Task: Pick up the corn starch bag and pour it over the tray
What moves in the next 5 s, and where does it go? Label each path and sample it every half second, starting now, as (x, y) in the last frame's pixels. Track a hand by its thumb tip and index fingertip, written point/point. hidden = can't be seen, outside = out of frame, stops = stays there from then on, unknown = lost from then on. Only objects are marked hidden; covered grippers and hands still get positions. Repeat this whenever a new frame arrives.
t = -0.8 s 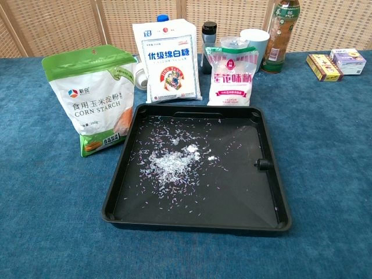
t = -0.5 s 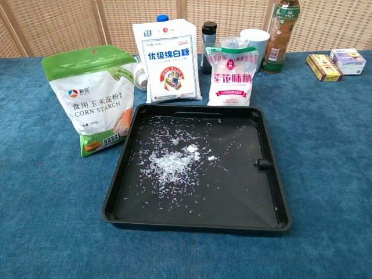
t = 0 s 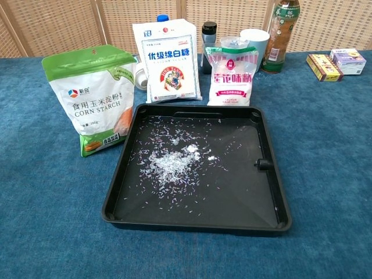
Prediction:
green and white corn starch bag: (94, 96) (94, 96) (94, 96) (96, 96) (106, 91) (99, 81) (103, 89) (135, 103) (155, 104) (144, 86) (127, 71)
five-fingered robot hand: outside (78, 148)/(74, 89) (94, 148)/(87, 95) (106, 144)/(97, 107) (99, 134)/(93, 108) (73, 115)/(77, 86) (71, 101)/(84, 75) (100, 85)/(120, 71) (117, 73)/(140, 63) (105, 76)/(118, 58) (92, 88)/(92, 66)

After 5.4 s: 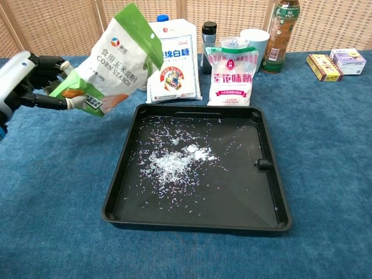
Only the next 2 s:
green and white corn starch bag: (116, 66) (120, 87) (124, 111) (127, 132) (127, 132)
five-fingered robot hand: (86, 99)/(78, 78) (93, 112)/(86, 79) (78, 117)/(73, 72) (9, 93)/(1, 57) outside

